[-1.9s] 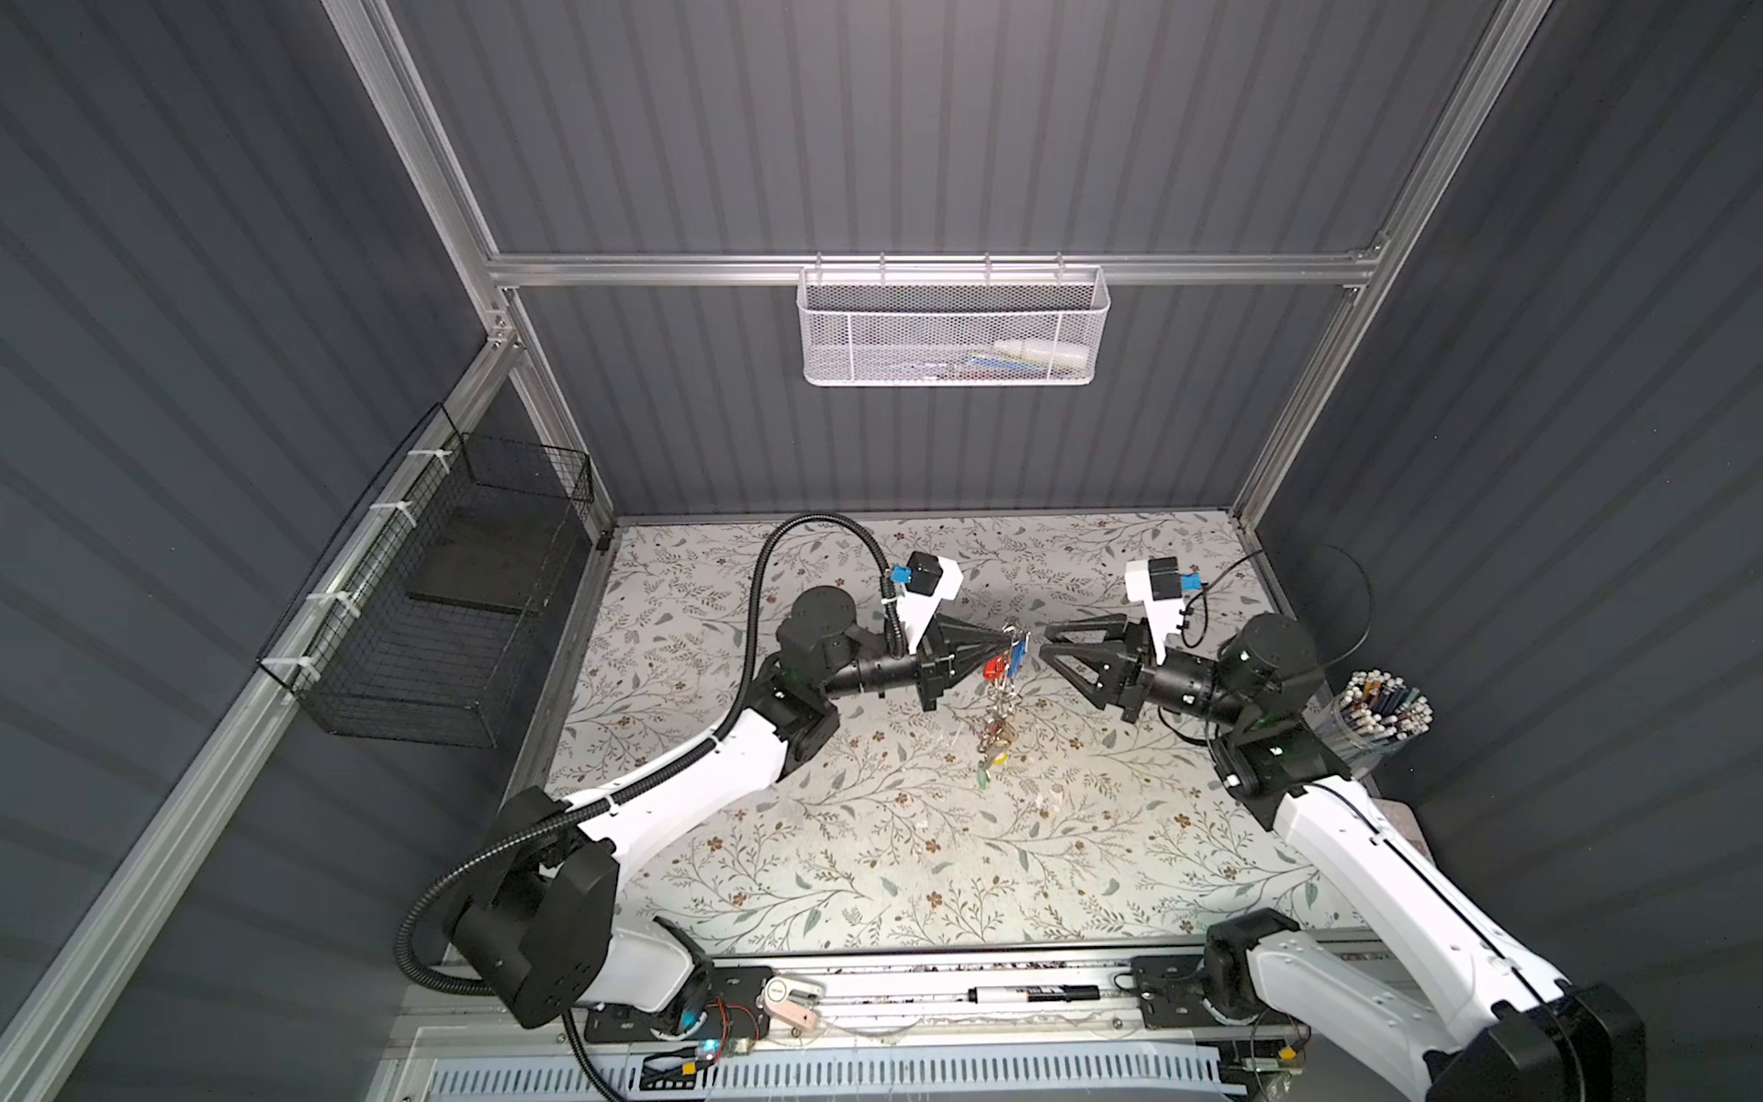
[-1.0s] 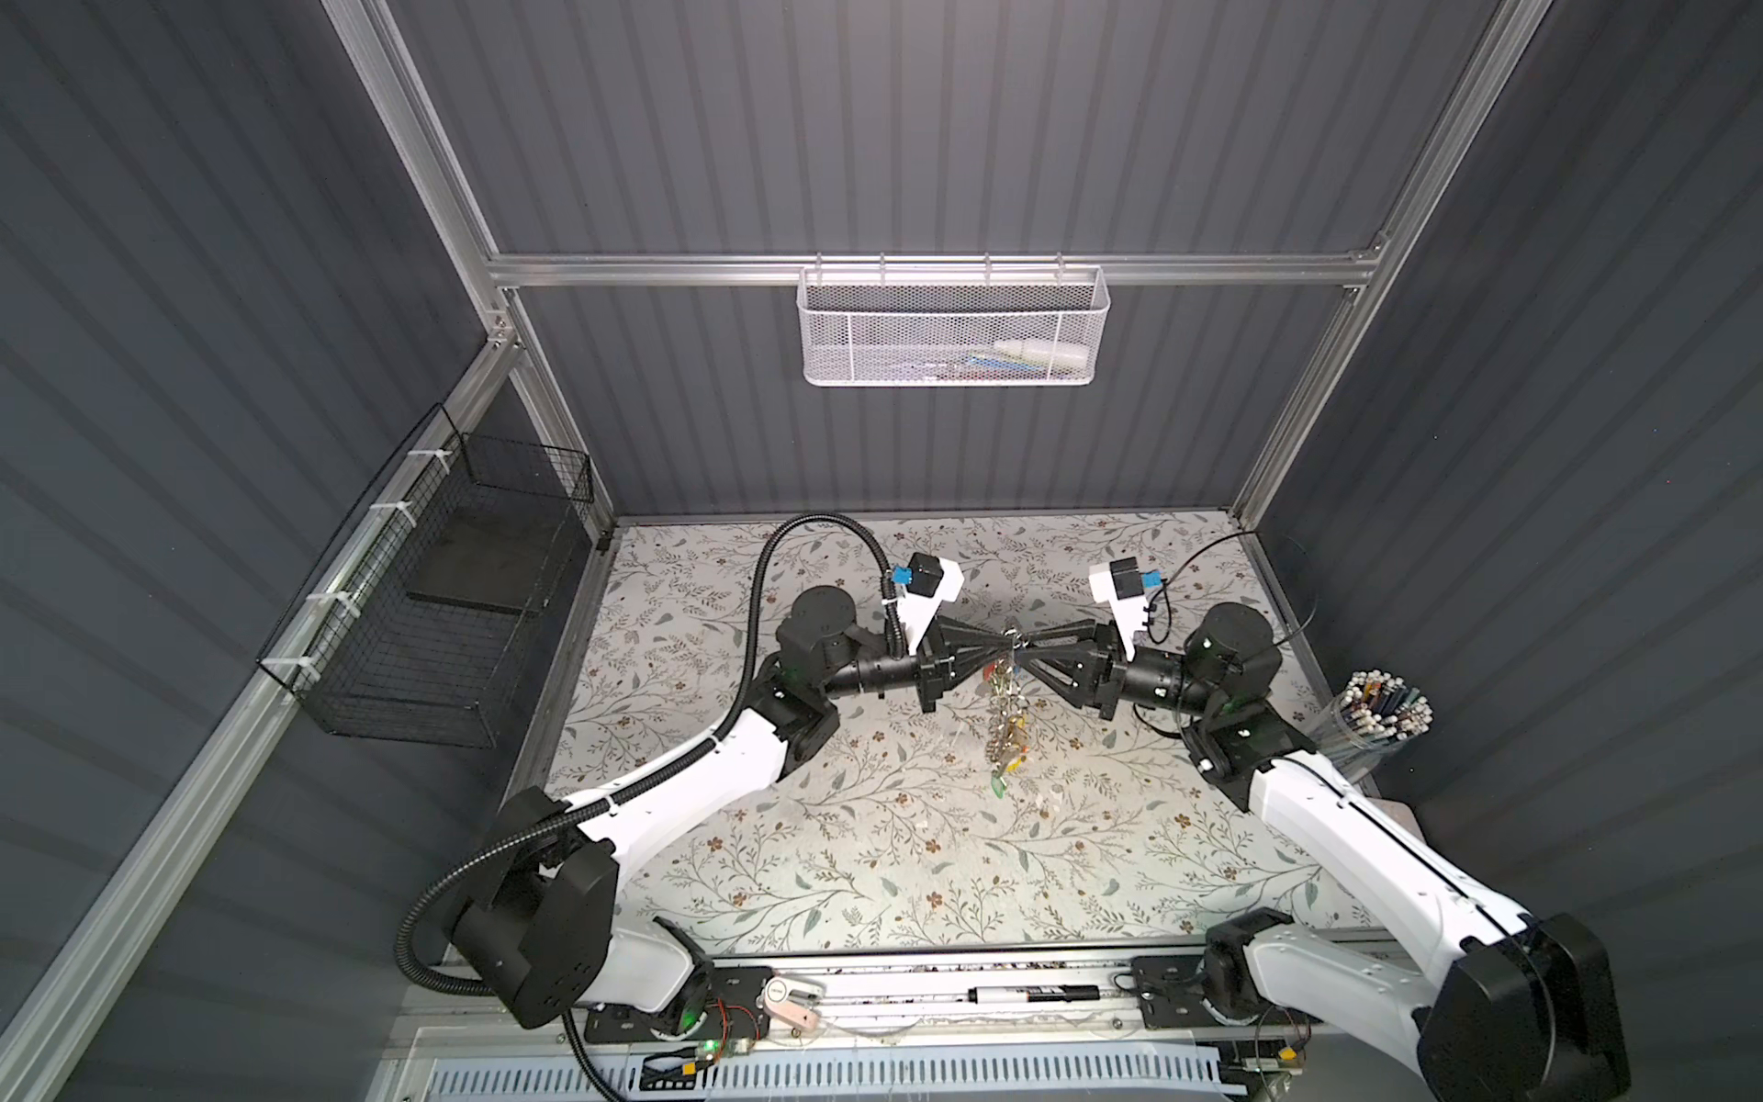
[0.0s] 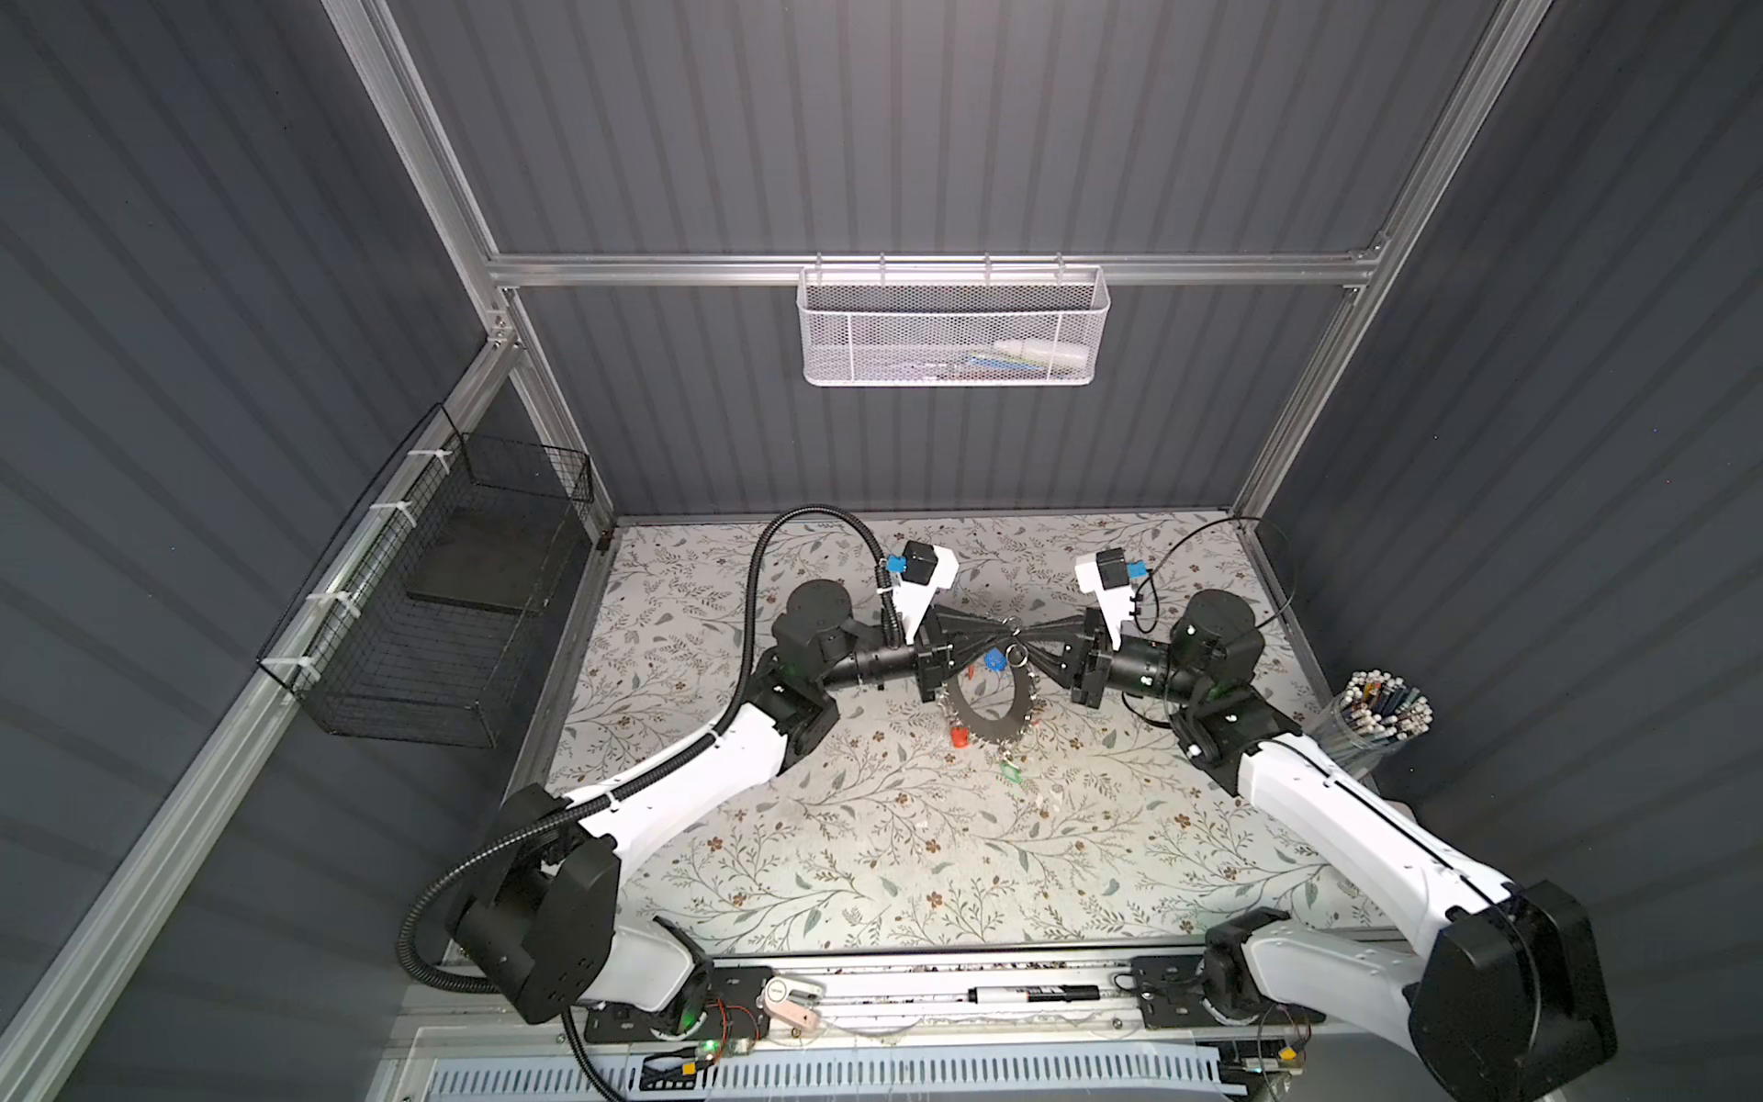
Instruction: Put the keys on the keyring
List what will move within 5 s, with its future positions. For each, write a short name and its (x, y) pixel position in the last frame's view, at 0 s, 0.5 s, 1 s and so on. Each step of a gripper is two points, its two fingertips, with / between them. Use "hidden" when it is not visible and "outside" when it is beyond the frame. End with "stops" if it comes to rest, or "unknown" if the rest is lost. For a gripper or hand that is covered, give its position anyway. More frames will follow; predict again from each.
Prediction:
robot's right gripper: (1007, 640)/(1008, 639) (1009, 652)/(1012, 643) (1059, 641)/(1070, 634) (1036, 643)/(1043, 629) (1023, 643)/(1025, 638) (1022, 638)/(1022, 637) (1020, 643)/(1020, 643) stops

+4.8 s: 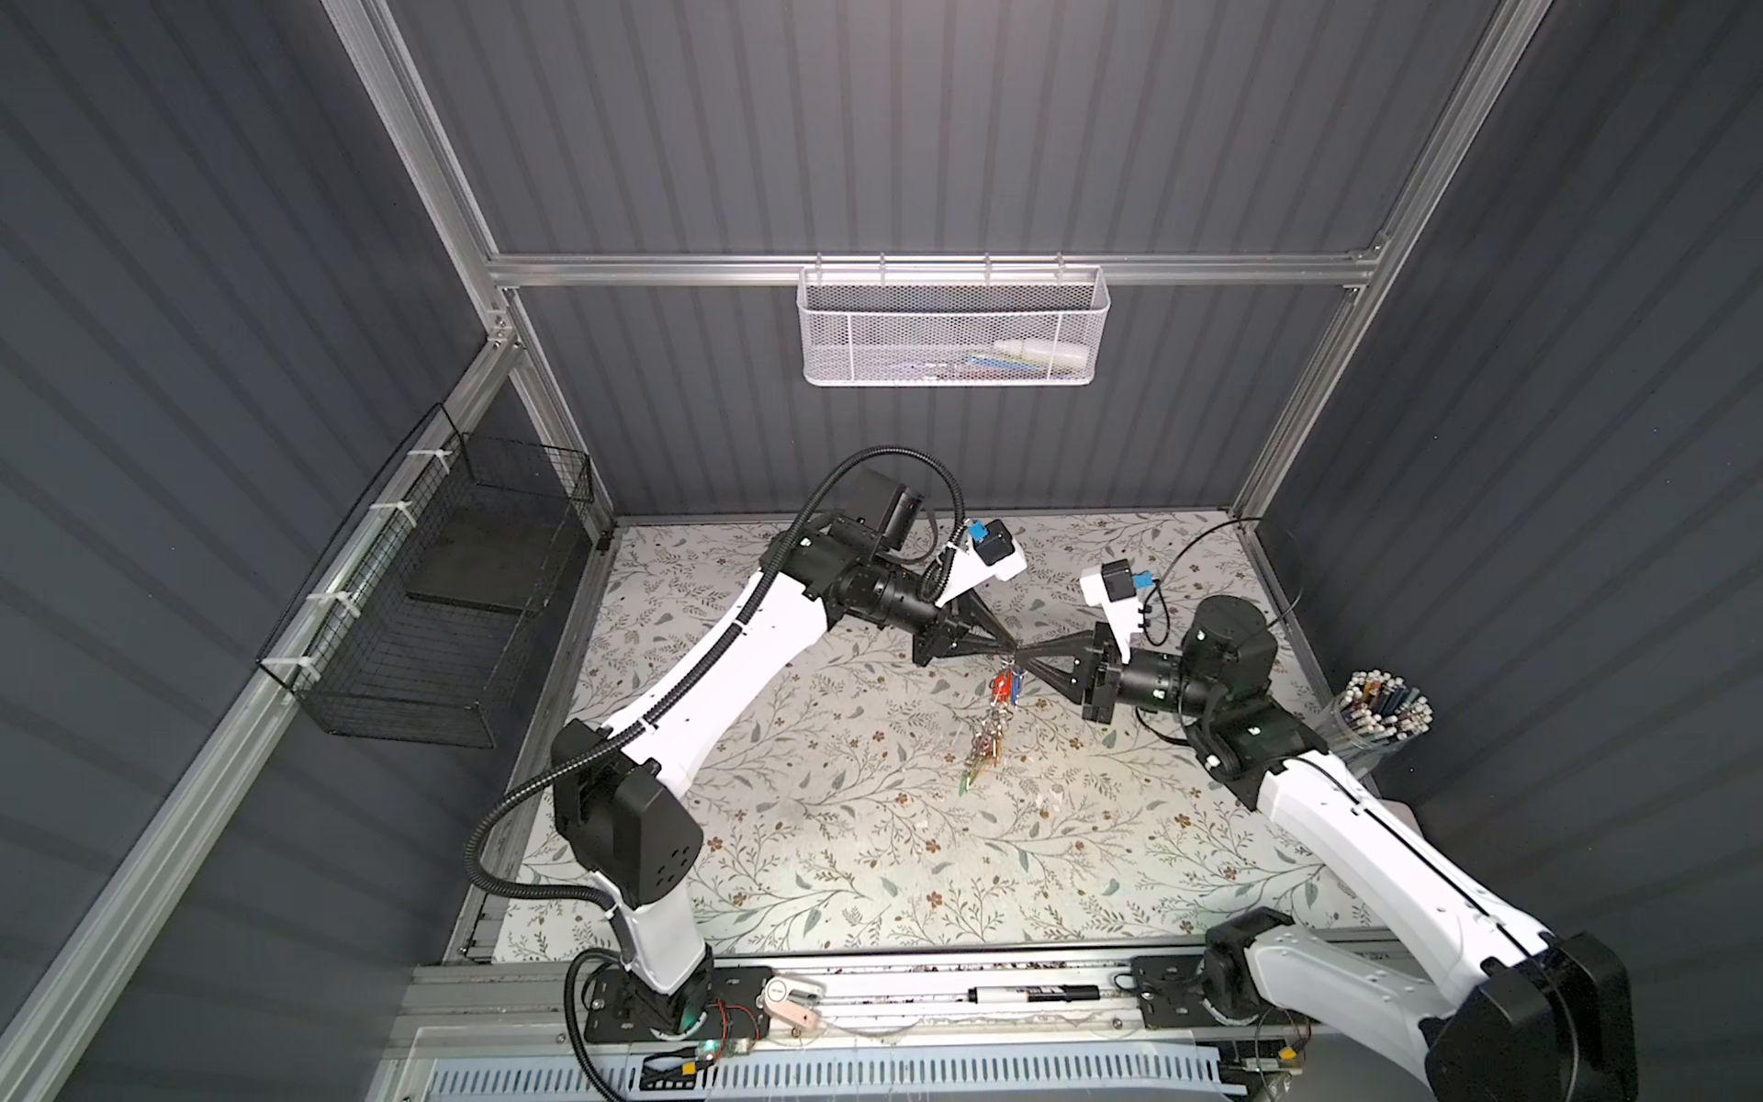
large metal keyring with colored keys: (992, 719) (1001, 719) (1006, 716) (1019, 714) (999, 698) (1008, 692) (1016, 689) (1023, 686) (1023, 686) (1015, 687) (1007, 688)
robot's right gripper: (1018, 655)/(1018, 655) (1019, 653)/(1021, 648) (1037, 647)/(1042, 633) (1031, 647)/(1033, 639) (1031, 644)/(1032, 640) (1027, 644)/(1028, 640) (1056, 631)/(1061, 623) (1040, 628)/(1044, 616) (1032, 622)/(1034, 616) stops

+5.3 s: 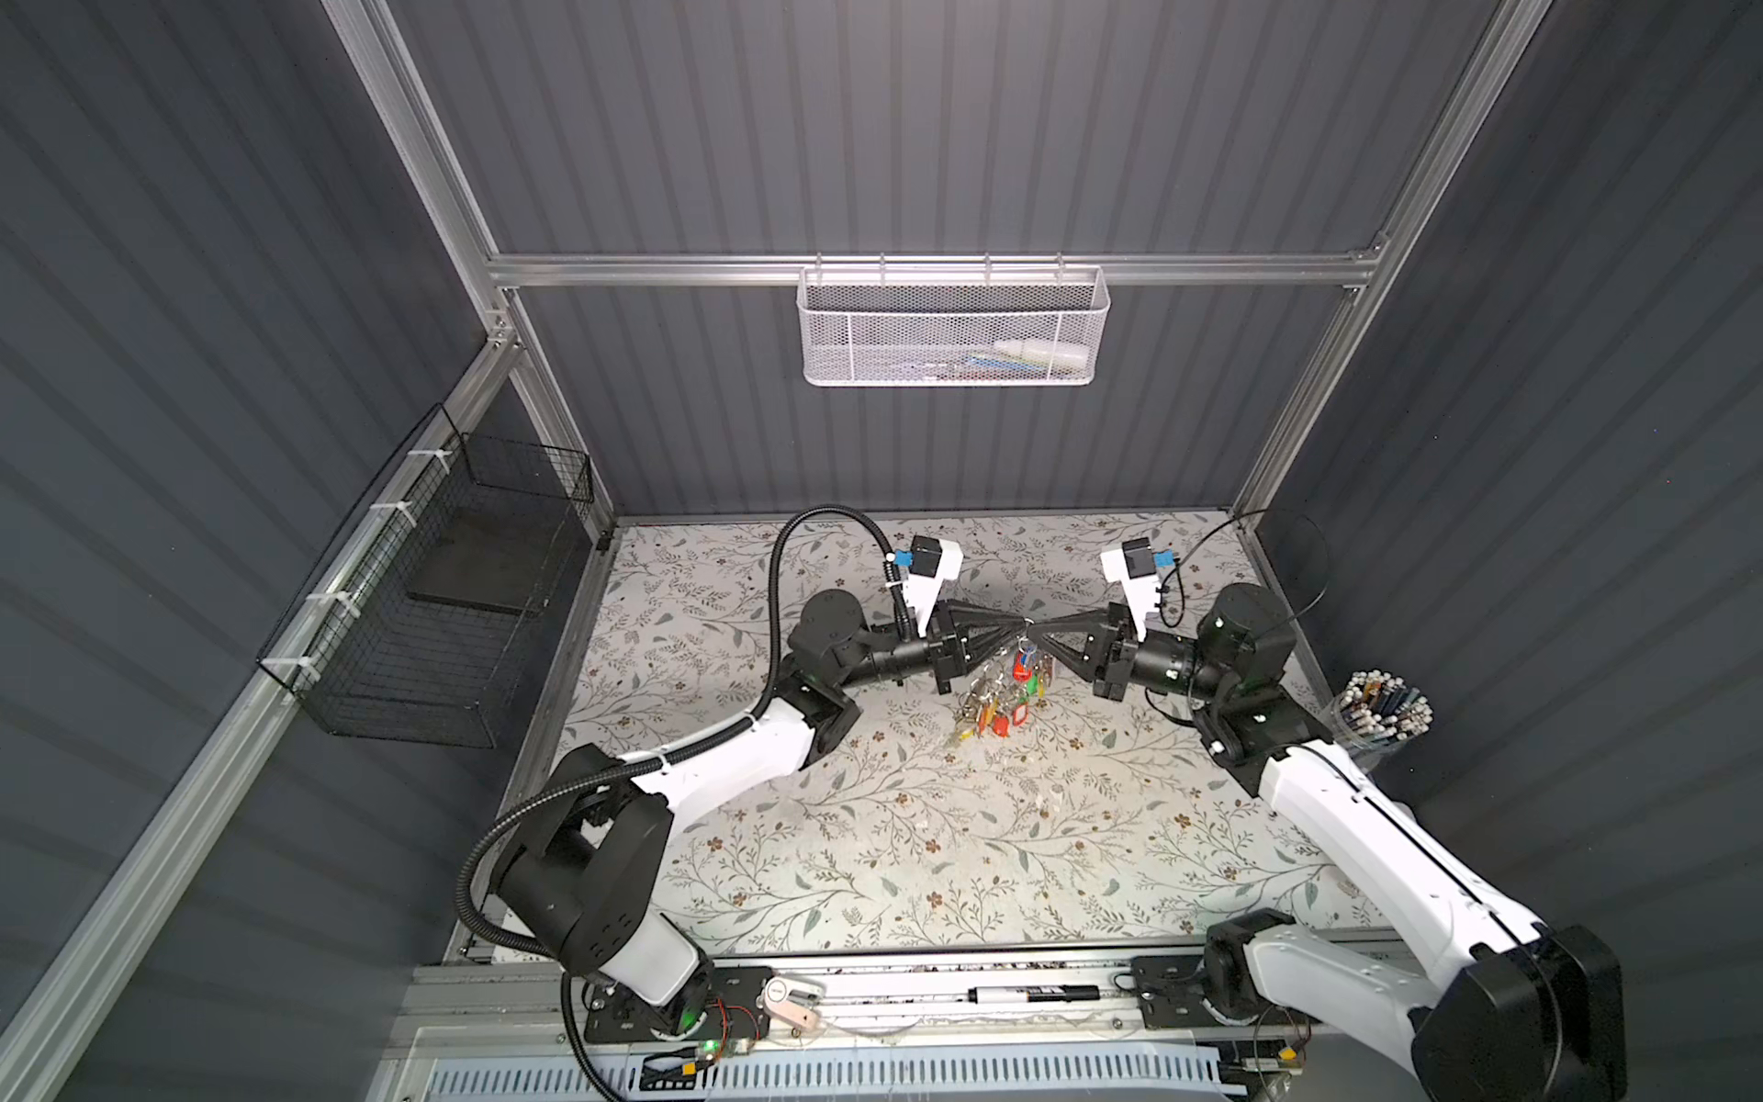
robot's left gripper: (1022, 621)/(1024, 624) (983, 597)/(992, 627) (1013, 635)/(1019, 659) (1011, 642)/(1015, 655) (1011, 645)/(1013, 652) (1012, 651)/(1012, 652) (1013, 655)/(1013, 656) (1010, 654)/(1011, 655) (1013, 642)/(1013, 643) stops

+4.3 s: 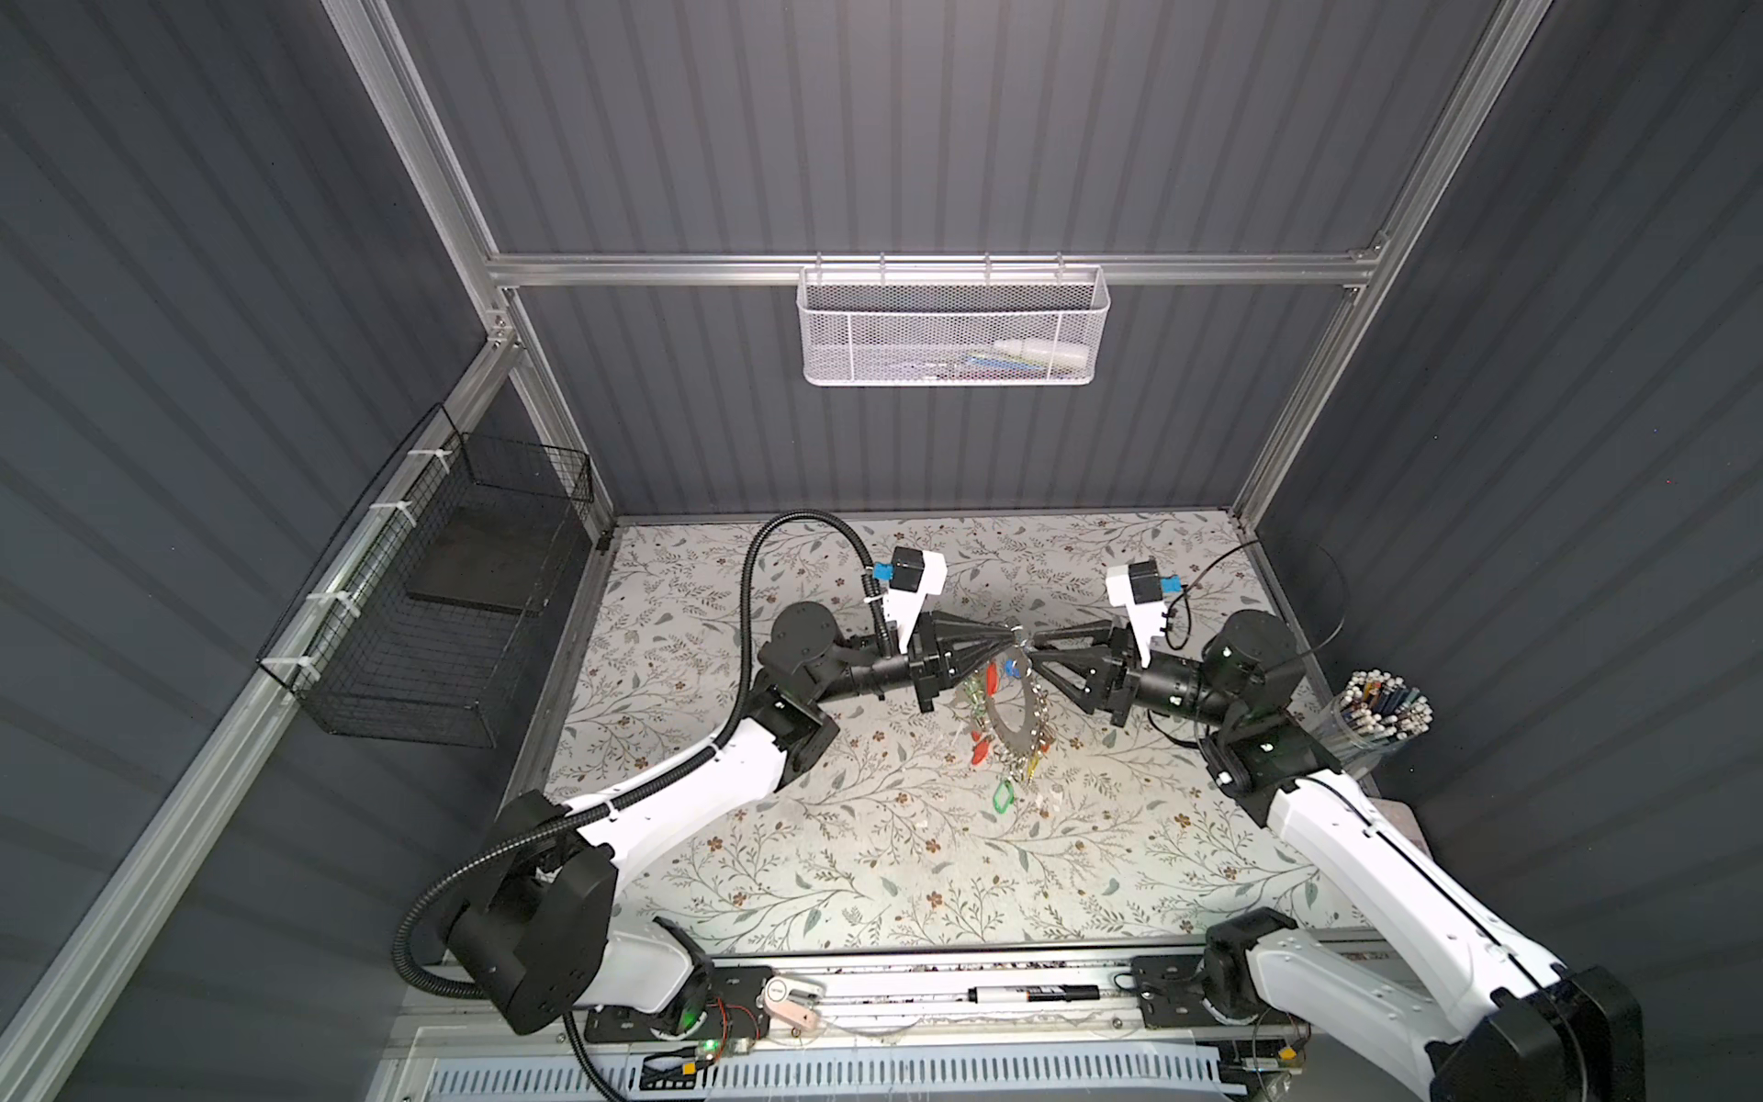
robot's right gripper: (1029, 659)/(1034, 641) (1027, 661)/(1028, 647) (1026, 656)/(1026, 655) (1023, 658)/(1023, 654) (1025, 656)/(1026, 651) (1062, 644)/(1067, 632) (1040, 650)/(1043, 640) (1034, 643)/(1034, 643) (1028, 652)/(1028, 652) (1018, 664)/(1018, 664) (1014, 670)/(1014, 670)

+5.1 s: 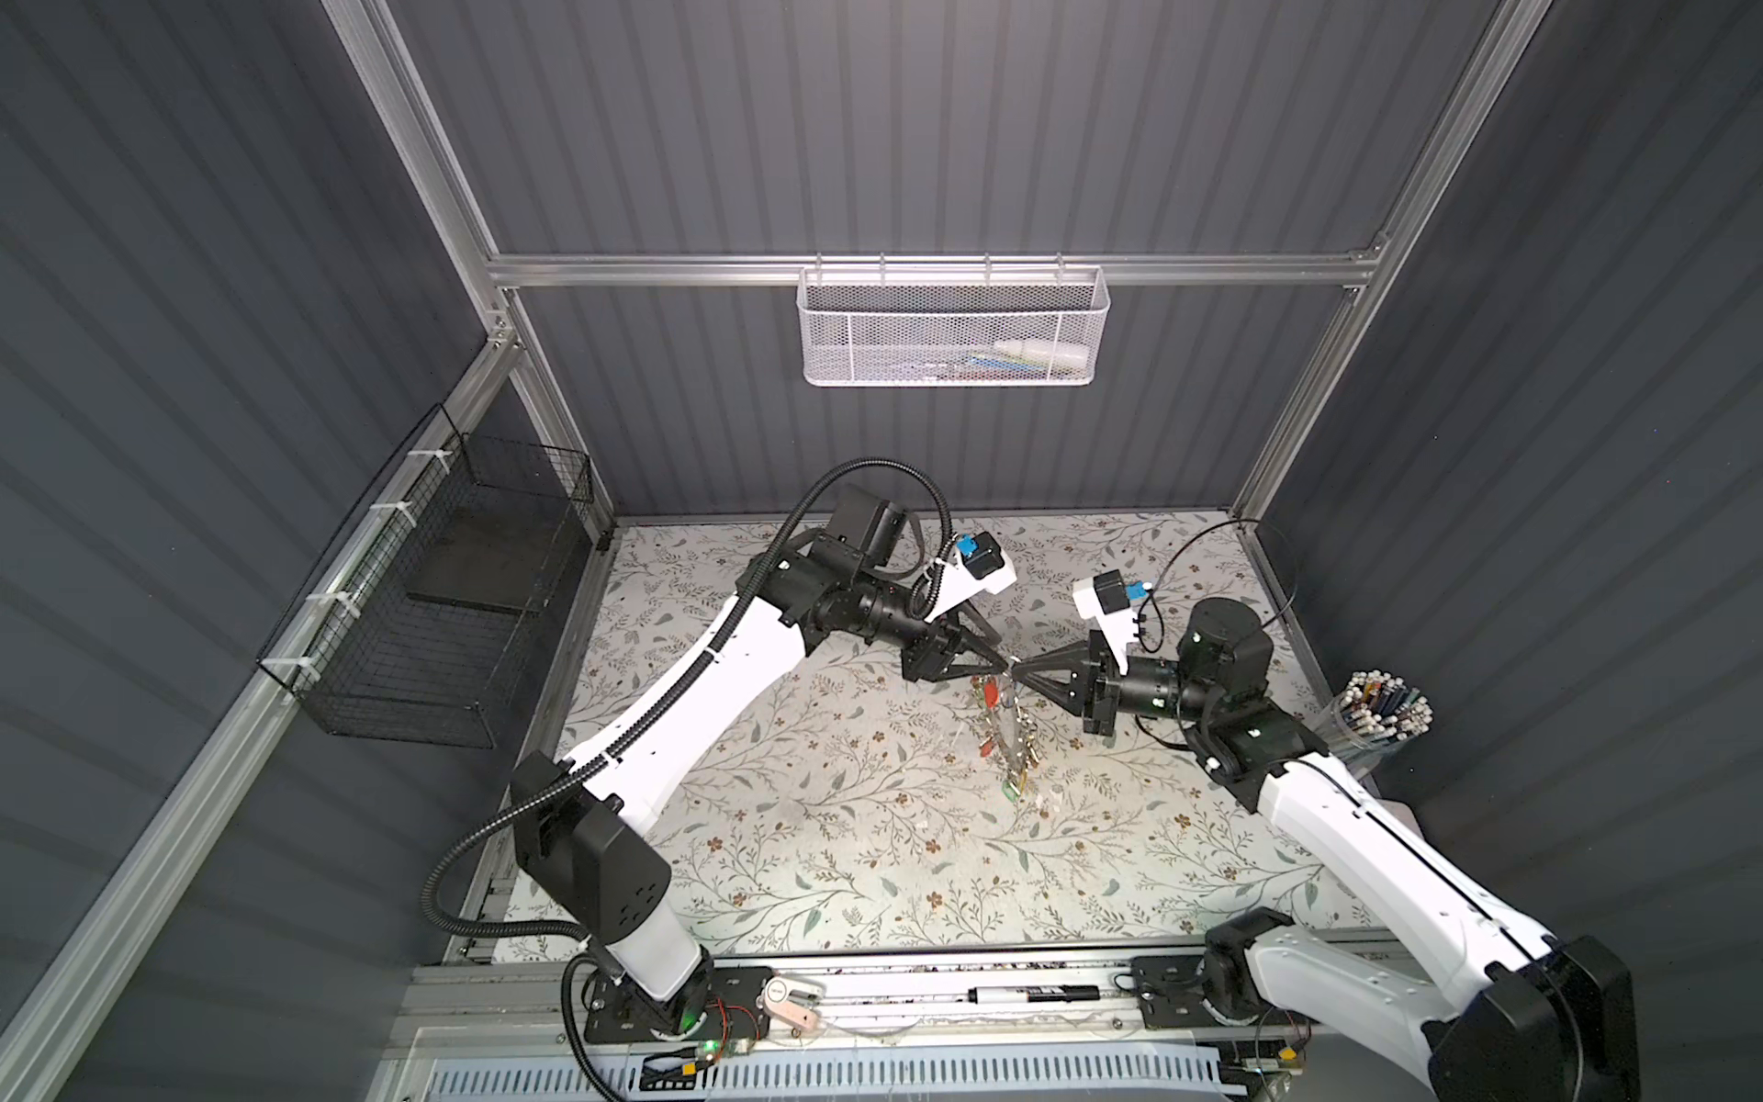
large metal keyring with colored keys: (1008, 733) (1003, 733) (1000, 730) (1000, 732) (1014, 730) (1000, 697) (1019, 700) (1015, 708) (1011, 716) (1010, 719) (1016, 705)
robot's right gripper: (1014, 670)/(1014, 670) (1012, 671)/(1012, 671) (1012, 670)/(1012, 670) (1042, 650)/(1045, 639) (1038, 660)/(1040, 649) (1024, 682)/(1029, 665) (1012, 684)/(1017, 667) (1014, 673)/(1014, 671) (1021, 677)/(1022, 676) (1022, 679)/(1024, 675) (1032, 668)/(1041, 661)

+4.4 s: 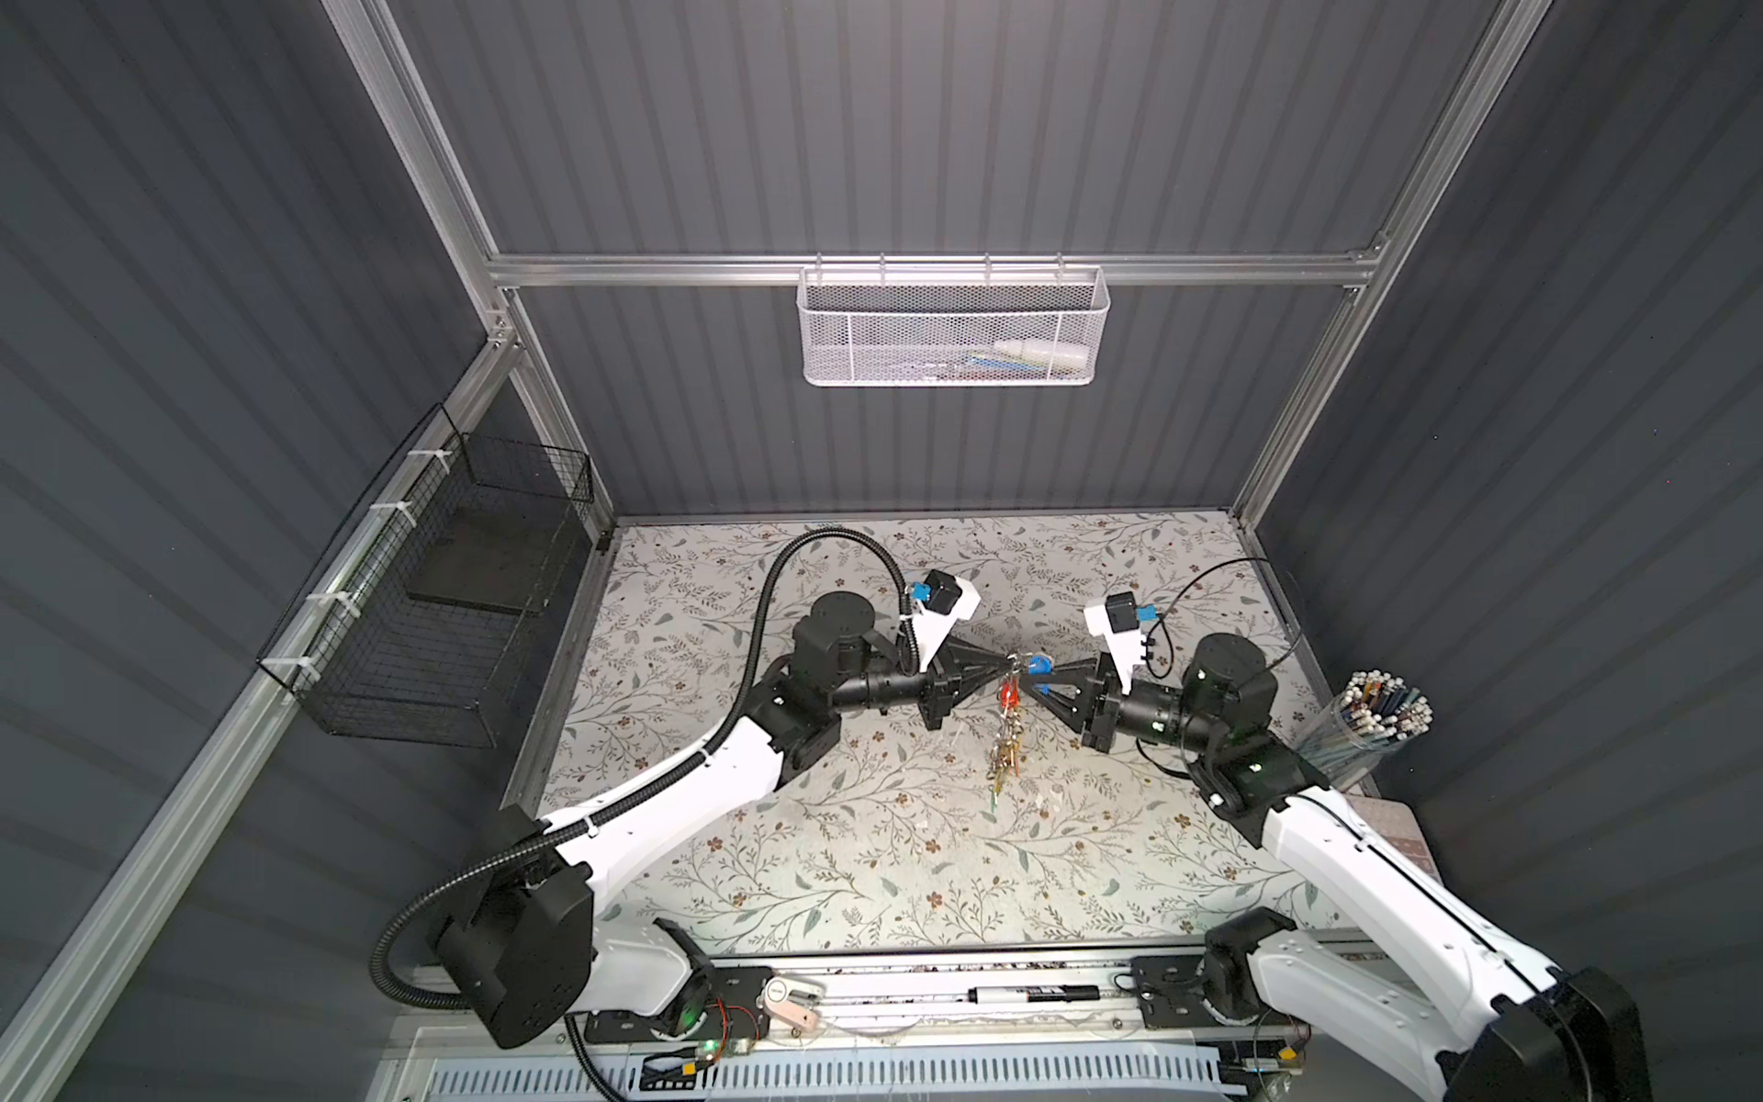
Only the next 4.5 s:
large metal keyring with colored keys: (1008, 722) (1015, 708) (1022, 694) (1020, 684) (985, 685) (964, 686) stops
robot's left gripper: (1007, 662)/(1007, 662) (997, 659)/(997, 660) (997, 648)/(998, 648) (1030, 611)/(1030, 611) (943, 634)/(944, 634) (838, 633)/(876, 629) (645, 674)/(714, 642) (661, 697)/(727, 683) (664, 677)/(728, 664) (664, 677)/(729, 665)
robot's right gripper: (1022, 680)/(1023, 677) (1027, 673)/(1033, 666) (1054, 657)/(1079, 647) (1051, 674)/(1087, 665) (1048, 675)/(1087, 666) (1064, 659)/(1108, 654) (1147, 643)/(1212, 663) (1165, 668)/(1236, 683) (1177, 641)/(1246, 657) (1172, 643)/(1240, 658)

